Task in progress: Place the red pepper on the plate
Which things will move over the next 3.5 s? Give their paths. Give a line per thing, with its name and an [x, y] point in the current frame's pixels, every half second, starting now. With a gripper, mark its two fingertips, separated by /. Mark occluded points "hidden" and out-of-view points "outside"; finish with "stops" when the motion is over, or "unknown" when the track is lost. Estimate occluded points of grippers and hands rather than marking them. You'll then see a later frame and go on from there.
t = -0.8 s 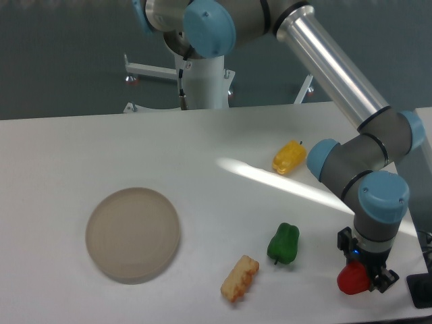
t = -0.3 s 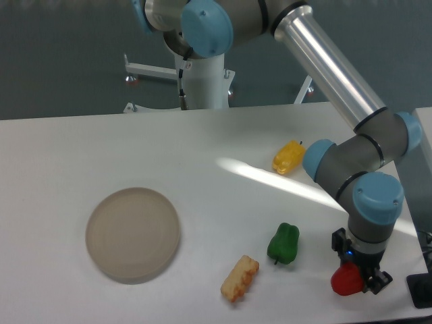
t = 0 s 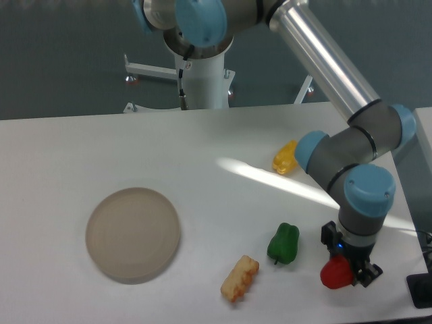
red pepper: [338, 272] [302, 237] [212, 214] [152, 211] [134, 221] stops
gripper: [355, 281]/[338, 263] [318, 247]/[300, 230] [234, 201]/[216, 189] [161, 211]/[141, 202] [149, 220]/[127, 213] [148, 223]/[126, 217] [152, 224]/[124, 215] [156, 220]/[122, 209]

